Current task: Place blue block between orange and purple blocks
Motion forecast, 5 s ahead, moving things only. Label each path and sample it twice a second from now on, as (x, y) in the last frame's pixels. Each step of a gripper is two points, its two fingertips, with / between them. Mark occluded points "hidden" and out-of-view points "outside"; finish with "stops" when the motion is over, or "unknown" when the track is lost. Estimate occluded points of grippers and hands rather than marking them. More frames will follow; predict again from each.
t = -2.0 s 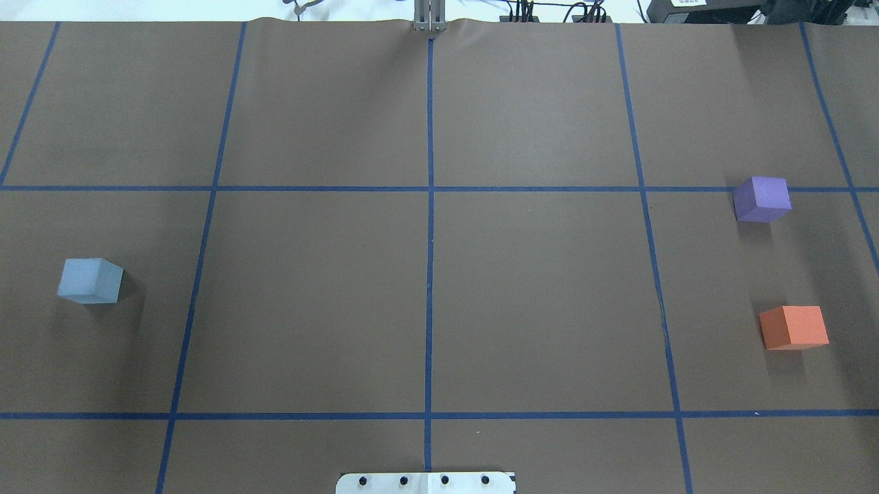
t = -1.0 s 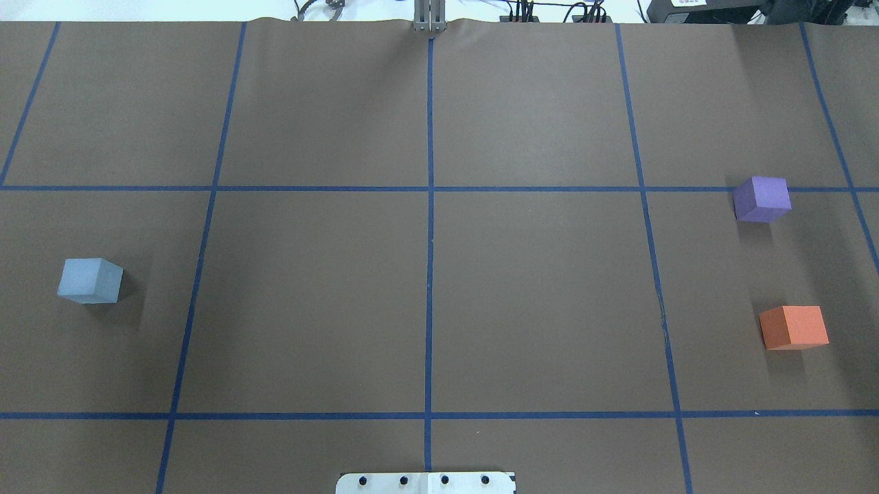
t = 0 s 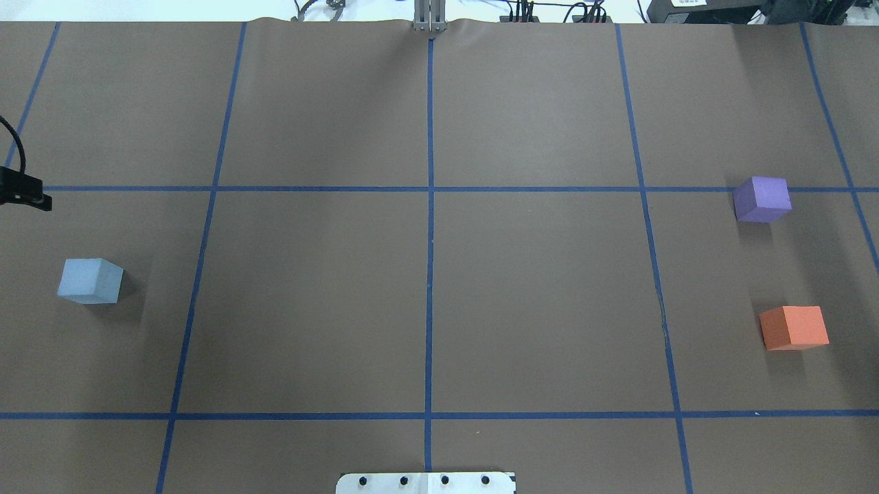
light blue block: (91, 280) (91, 280) (91, 280) (91, 280) (91, 280) (96, 278) (145, 256) (324, 228) (426, 233) (431, 245) (433, 251)
robot's left gripper: outside/(44, 203) (29, 252)/(87, 248) (44, 271)/(101, 270) (57, 281)/(113, 281) (67, 280)/(121, 281) (83, 280)/(117, 280) (145, 248)/(181, 248) (316, 225)/(352, 224) (409, 231)/(441, 230) (417, 246)/(448, 246) (412, 248)/(453, 249)

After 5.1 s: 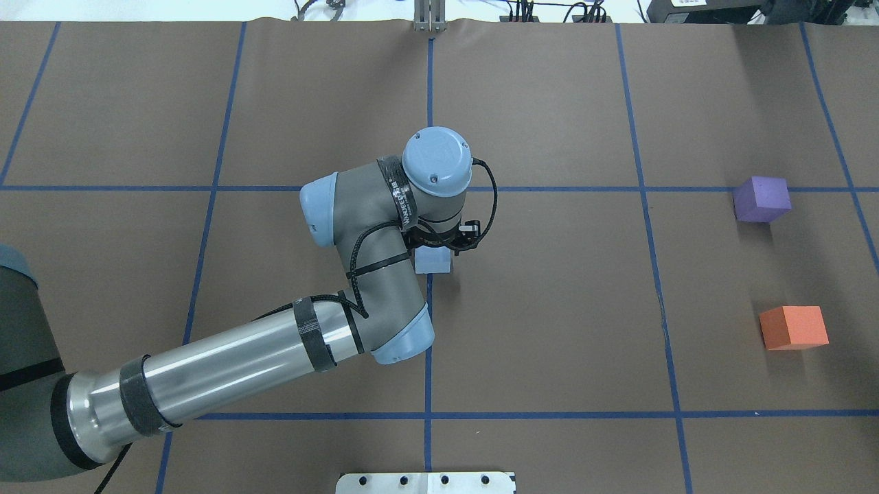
light blue block: (433, 251) (433, 251) (433, 251) (433, 251) (433, 251) (433, 251) (433, 251) (433, 251) (456, 236) (494, 212) (533, 188)
robot's left gripper: (412, 247)/(456, 248) (407, 229)/(462, 227) (316, 191)/(377, 188) (200, 158)/(263, 156) (128, 148)/(193, 149) (100, 145)/(166, 149) (98, 145)/(164, 149) (98, 146)/(164, 150) (93, 144)/(160, 148) (27, 129)/(94, 140) outside
robot's right gripper: outside outside (744, 106)/(804, 119) (512, 187)/(576, 190) (440, 239)/(497, 234) (408, 244)/(461, 238) (405, 245)/(456, 240) (407, 251)/(457, 245) (405, 256)/(436, 255) (414, 226)/(448, 226) (559, 173)/(595, 173)

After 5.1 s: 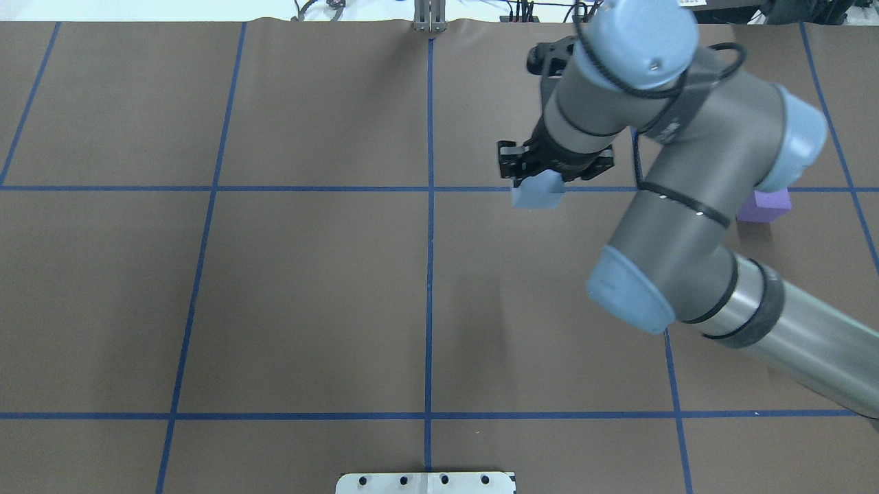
light blue block: (537, 185) (646, 198) (756, 211) (801, 230) (790, 249) (783, 261) stops
robot's right gripper: (580, 169)/(615, 169) (741, 176)/(774, 175) (781, 207)/(812, 205) (780, 235)/(810, 234) (766, 260)/(795, 259) (764, 262)/(793, 261) (763, 262)/(792, 260) (758, 260)/(797, 258) (763, 241)/(812, 239) outside outside

